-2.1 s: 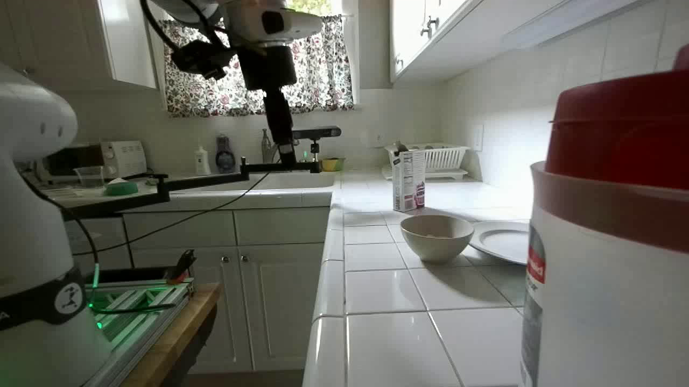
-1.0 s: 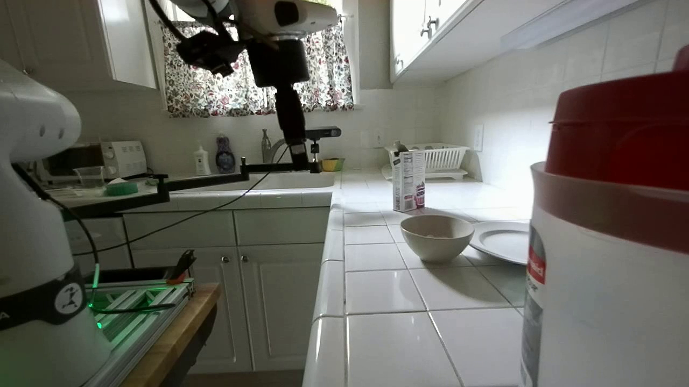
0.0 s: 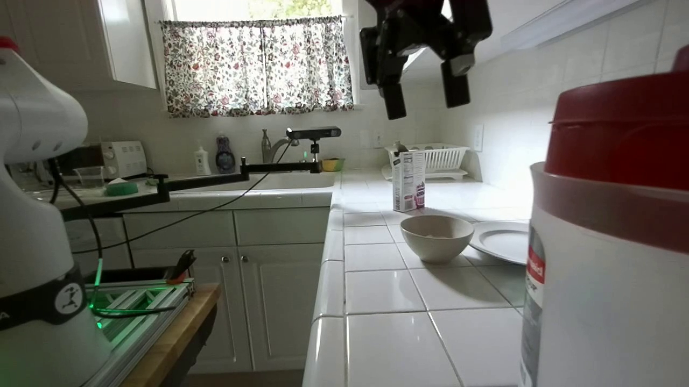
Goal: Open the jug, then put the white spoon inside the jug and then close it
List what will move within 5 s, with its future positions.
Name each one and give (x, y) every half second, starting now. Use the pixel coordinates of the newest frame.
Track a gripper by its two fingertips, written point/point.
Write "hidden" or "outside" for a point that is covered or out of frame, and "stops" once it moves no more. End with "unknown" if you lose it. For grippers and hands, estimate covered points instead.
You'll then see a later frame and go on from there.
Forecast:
red jug lid: (624, 151) (624, 151) (624, 151) (624, 151) (624, 151) (624, 151) (624, 151) (624, 151) (625, 138) (632, 90) (616, 34)
gripper: (455, 107)/(398, 119) (558, 74)/(458, 106) (566, 72)/(461, 105) (604, 21)/(473, 84) outside/(510, 49) outside/(568, 76) outside/(607, 74) outside/(670, 84) outside/(688, 89) outside outside

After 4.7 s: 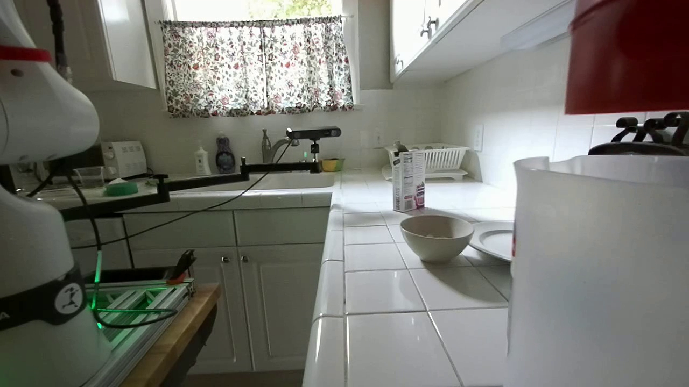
red jug lid: (635, 52) (600, 18) (506, 61) (474, 137) (441, 213) (424, 237) (414, 262) (413, 281) (420, 286) stops
gripper: outside outside (518, 31)/(482, 43) (475, 137)/(446, 142) (452, 189)/(426, 192) (433, 215)/(412, 216) (423, 235)/(403, 232) (422, 251)/(402, 247) (466, 244)/(413, 243) (535, 187)/(454, 205) (585, 136)/(497, 160)

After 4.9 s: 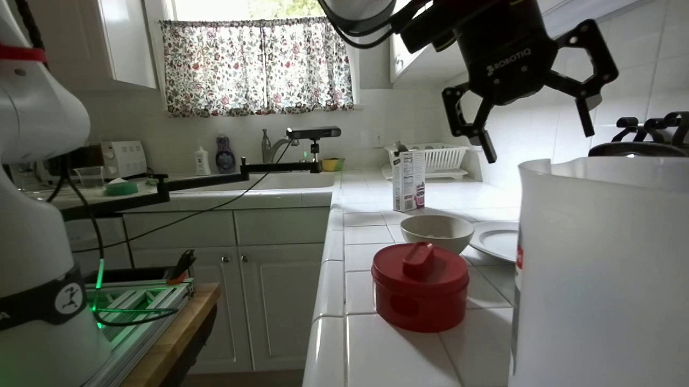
gripper: (585, 136)/(496, 162) (577, 150)/(495, 163) (576, 150)/(495, 163) (584, 184)/(504, 190) (632, 199)/(547, 201) (656, 213)/(569, 210) (648, 230)/(579, 223) (620, 233)/(600, 231) (618, 227)/(604, 225) (625, 176)/(611, 176) (601, 119)/(587, 121)

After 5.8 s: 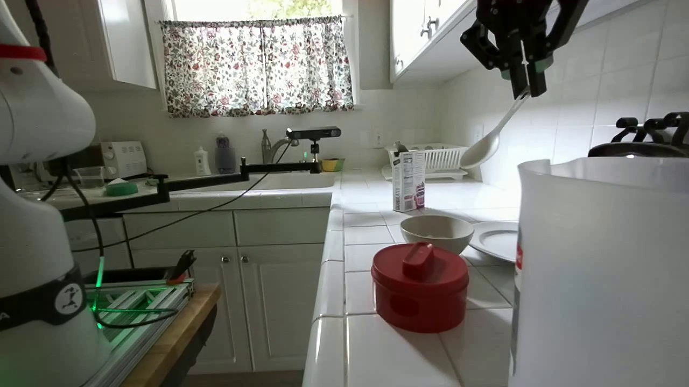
white spoon: (491, 138) (501, 103) (567, 103) (646, 135) (678, 165) (684, 181) hidden hidden hidden hidden hidden
gripper: (537, 95)/(525, 98) (553, 51)/(537, 56) (609, 37)/(585, 46) (669, 55)/(639, 64) (679, 89)/(649, 95) outside/(626, 93) (682, 20)/(538, 64) (563, 104)/(466, 117) (550, 116)/(458, 128) (485, 166)/(409, 160) (432, 206)/(366, 193)

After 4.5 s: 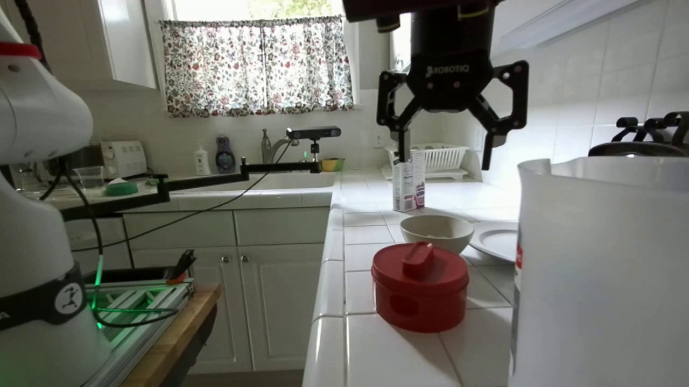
red jug lid: (420, 286) (420, 286) (420, 286) (420, 286) (420, 286) (419, 286) (411, 274) (405, 225) (463, 148) (522, 71) (572, 48)
gripper: (482, 169)/(407, 162) (431, 209)/(365, 196) (442, 230)/(376, 223) (447, 248)/(382, 241) (433, 261)/(398, 256) (432, 260)/(401, 256) (425, 258)/(404, 255) (401, 197)/(379, 194) (422, 94)/(397, 98) outside/(470, 3) outside

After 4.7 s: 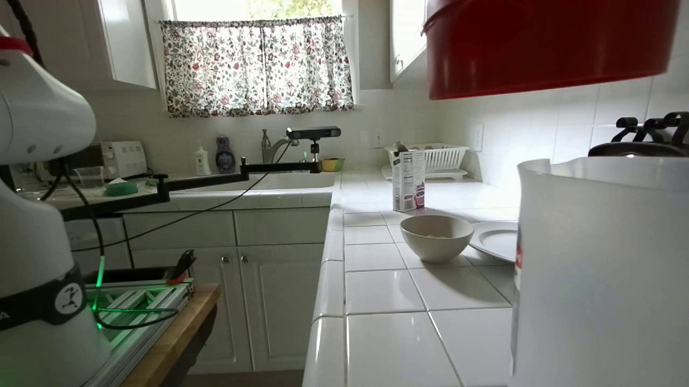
red jug lid: (549, 34) (592, 59) (618, 71) (630, 74) (628, 78) (620, 84) (619, 93) (619, 103) (615, 122) (614, 141) (611, 142)
gripper: outside outside outside outside outside outside/(673, 20) outside/(679, 29) outside/(683, 32) outside/(669, 58) outside/(656, 79) outside/(572, 9)

